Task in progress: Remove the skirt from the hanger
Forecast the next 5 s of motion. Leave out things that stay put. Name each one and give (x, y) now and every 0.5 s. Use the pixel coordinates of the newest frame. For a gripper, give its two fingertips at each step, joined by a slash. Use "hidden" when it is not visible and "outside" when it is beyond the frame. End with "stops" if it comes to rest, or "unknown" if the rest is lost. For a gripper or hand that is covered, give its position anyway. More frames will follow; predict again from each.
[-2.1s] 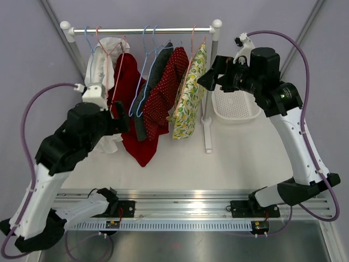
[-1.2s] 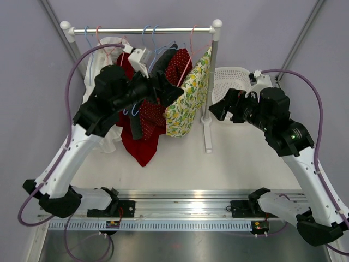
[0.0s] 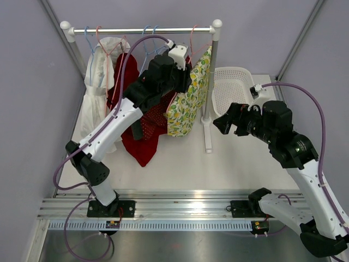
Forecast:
lemon-print skirt: (189, 97) (183, 87) (181, 91) (182, 91) (187, 92) (234, 106) (262, 106) (236, 82) (232, 91) stops
pink wire hanger: (188, 69) (181, 60) (176, 63) (175, 64) (170, 67) (164, 76) (160, 86) (160, 87) (171, 72) (184, 59) (190, 61)
robot's left gripper: (185, 79)/(191, 81) (180, 68)/(180, 69) (177, 72)/(177, 72) (178, 74)/(178, 74) (171, 74)/(171, 74) (155, 80)/(155, 80) (158, 97)/(158, 97) (157, 101)/(157, 101) (166, 84)/(166, 84) (184, 70)/(184, 70) (187, 66)/(187, 66)
robot's right gripper: (215, 121)/(232, 121) (196, 120)/(210, 117) (168, 120)/(183, 113) (170, 115)/(170, 115) (201, 121)/(201, 121) (258, 103)/(258, 103) (280, 39)/(280, 39) (241, 56)/(259, 59) (241, 93)/(259, 100) (234, 106)/(250, 112) (233, 109)/(249, 114)

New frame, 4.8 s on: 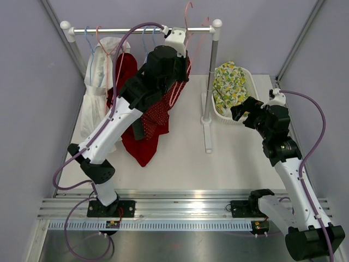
red polka-dot skirt: (165, 93) (165, 94) (165, 97) (165, 93) (163, 96) (165, 95) (163, 97) (159, 108) (156, 113) (158, 113) (170, 97)
pink wire hanger: (188, 56) (191, 68) (188, 74) (187, 73) (190, 74) (189, 72) (188, 73) (187, 74) (185, 73) (188, 72) (188, 71)
blue wire hanger: (156, 72) (156, 73) (155, 76) (157, 72) (156, 75) (156, 74) (157, 74) (160, 76) (158, 78) (156, 79) (162, 75)
robot's left gripper: (186, 65)/(186, 65) (190, 85)/(190, 85) (168, 89)/(189, 94) (145, 76)/(169, 80) (138, 78)/(162, 81) (142, 80)/(163, 83) (150, 80)/(167, 83) (154, 68)/(162, 69) (153, 63)/(161, 64) (151, 71)/(159, 72) (158, 78)/(171, 81)
robot's right gripper: (232, 108)/(249, 114) (233, 110)/(249, 116) (233, 111)/(249, 118) (233, 112)/(250, 118) (234, 115)/(250, 121) (234, 115)/(250, 121) (234, 115)/(251, 121) (228, 112)/(244, 116) (180, 98)/(193, 87) (153, 117)/(168, 105) (161, 117)/(177, 105)

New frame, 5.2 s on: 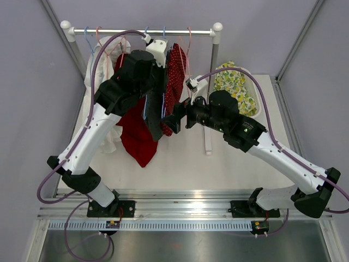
red polka-dot skirt: (174, 90) (184, 88) (157, 114) (151, 117) (152, 118) (150, 118) (163, 116) (199, 115) (252, 120) (277, 114) (235, 77)
dark grey dotted skirt: (156, 97) (156, 97) (155, 90) (151, 91) (152, 90) (152, 91) (154, 91) (154, 94) (154, 93) stops
pink wire hanger: (187, 71) (192, 71) (185, 73) (187, 72) (189, 72) (188, 73) (190, 73) (195, 71) (198, 69) (190, 74) (193, 73)
blue wire hanger: (165, 74) (170, 74) (160, 77) (156, 78) (155, 78) (152, 79) (152, 80) (150, 80) (148, 79) (145, 80) (150, 79)
robot's left gripper: (166, 79)/(168, 80) (167, 79)/(167, 79) (156, 71)/(156, 71) (152, 73)/(152, 73) (150, 73)/(150, 73) (149, 73)/(149, 73) (147, 73)/(147, 73) (141, 67)/(141, 67) (139, 68)/(139, 68) (139, 72)/(139, 72) (142, 75)/(142, 75)
robot's right gripper: (162, 119)/(178, 107) (165, 121)/(181, 110) (159, 121)/(175, 109) (148, 135)/(160, 121) (138, 136)/(151, 122) (150, 125)/(156, 120) (162, 128)/(162, 128) (233, 138)/(233, 138) (293, 110)/(293, 110) (248, 61)/(248, 61) (268, 32)/(268, 32)

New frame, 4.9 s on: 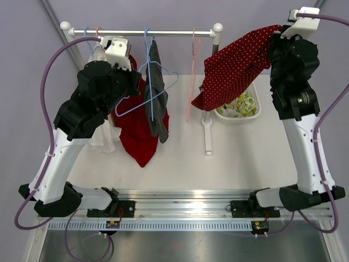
red polka-dot skirt: (237, 68) (231, 101) (228, 105) (228, 105) (228, 105) (228, 105) (228, 105) (230, 105) (230, 105) (230, 105) hidden
dark grey dotted skirt: (156, 94) (158, 94) (157, 95) (156, 95) (158, 93) (157, 94) (145, 100) (134, 114) (129, 116) (132, 123) (205, 94)
blue wire hanger: (147, 81) (159, 75) (179, 71) (186, 71) (187, 72) (185, 71) (182, 71) (181, 71) (182, 70) (185, 71) (193, 68)
blue wire hanger: (151, 74) (151, 73) (150, 72) (148, 73) (151, 71) (151, 68) (141, 63) (132, 77) (122, 82) (119, 85) (120, 79)
robot's left gripper: (141, 74)/(141, 74) (152, 73)/(152, 73) (176, 74)/(177, 74) (145, 66)/(170, 70) (133, 70)/(153, 72) (151, 75)/(151, 75) (134, 56)/(134, 56) (133, 74)/(133, 74) (117, 78)/(117, 78) (111, 79)/(111, 79) (110, 76)/(110, 76)
robot's right gripper: (280, 34)/(280, 34) (236, 72)/(236, 72) (223, 88)/(240, 92) (230, 92)/(248, 95) (230, 101)/(248, 104) (231, 106)/(248, 109) (225, 85)/(241, 80) (143, 120)/(157, 104) (140, 111)/(142, 109) (149, 115)/(149, 115) (261, 86)/(261, 86)

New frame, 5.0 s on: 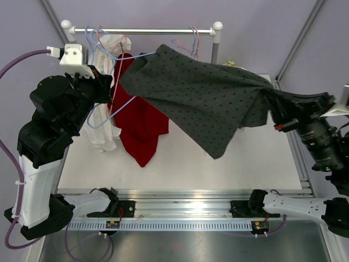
dark grey dotted skirt: (204, 94) (307, 133) (262, 96) (225, 78) (248, 83) (242, 93) (239, 98) stops
pink wire hanger: (197, 68) (196, 70) (187, 69) (180, 67) (187, 67) (187, 68) (185, 69) (193, 73) (189, 72) (191, 71) (196, 69)
blue wire hanger: (193, 68) (192, 70) (184, 68) (178, 65) (184, 66) (183, 68) (182, 69) (190, 71) (186, 71) (188, 71) (194, 68)
blue wire hanger: (120, 79) (120, 75) (129, 75) (138, 70) (143, 67) (147, 69) (151, 71) (146, 72) (151, 71) (153, 70) (145, 72)
pink wire hanger: (113, 71) (113, 71) (113, 71) (113, 71) (113, 71) (113, 71) (113, 71) (113, 71) (113, 71) (117, 70) (114, 59)
robot's left gripper: (110, 76)/(110, 76) (105, 75)/(105, 75) (121, 73)/(121, 73) (124, 62)/(124, 62) (135, 62)/(135, 62) (138, 72)/(141, 73) (119, 66)/(144, 71) (89, 75)/(116, 73) (98, 75)/(120, 73) (116, 77)/(116, 77) (113, 63)/(113, 63)
robot's right gripper: (261, 86)/(261, 86) (294, 72)/(294, 72) (261, 42)/(261, 42) (254, 26)/(254, 26) (256, 22)/(256, 22) (233, 56)/(233, 56) (223, 60)/(239, 63) (235, 72)/(254, 72) (225, 107)/(242, 106) (226, 110)/(244, 110) (225, 110)/(242, 106)

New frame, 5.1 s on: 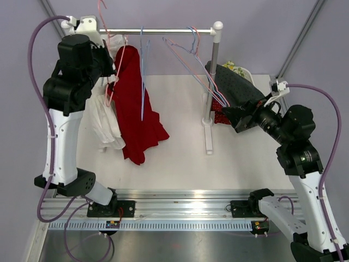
plain red skirt: (136, 109) (122, 125) (129, 123) (131, 123) (125, 133) (114, 149) (130, 134) (143, 141) (134, 158) (146, 144) (156, 154)
pink wire hanger: (197, 68) (194, 68) (194, 71) (192, 72) (190, 72) (189, 72) (191, 71) (190, 71) (193, 73) (193, 72) (196, 71)
blue wire hanger: (195, 68) (190, 68) (191, 71) (189, 72) (187, 71) (187, 71) (187, 70) (187, 70) (189, 72) (190, 72) (192, 71)
blue wire hanger: (144, 72) (149, 72) (150, 72) (147, 72) (149, 71) (147, 72) (152, 72) (156, 71) (148, 71) (140, 69) (162, 77)
pink wire hanger: (113, 57) (110, 64) (115, 67) (116, 69) (116, 75) (119, 76) (124, 69) (124, 75) (117, 102) (108, 118) (105, 112)
white dress: (107, 95) (100, 97) (110, 84) (110, 87) (110, 88) (110, 90) (110, 90) stops
robot's left gripper: (111, 60)/(111, 60) (108, 63)/(108, 63) (114, 67)/(114, 67) (115, 70)/(115, 70) (114, 75)/(114, 75) (119, 77)/(119, 77) (116, 62)/(116, 62) (112, 67)/(112, 67) (112, 100)/(112, 100) (104, 113)/(104, 113) (100, 109)/(100, 109)
robot's right gripper: (223, 108)/(239, 102) (152, 113)/(164, 93) (107, 137)/(123, 118) (109, 118)/(109, 118) (104, 126)/(104, 126) (95, 130)/(95, 130) (105, 152)/(105, 152) (122, 162)/(122, 162) (122, 121)/(122, 121) (135, 130)/(135, 130) (170, 141)/(170, 141)

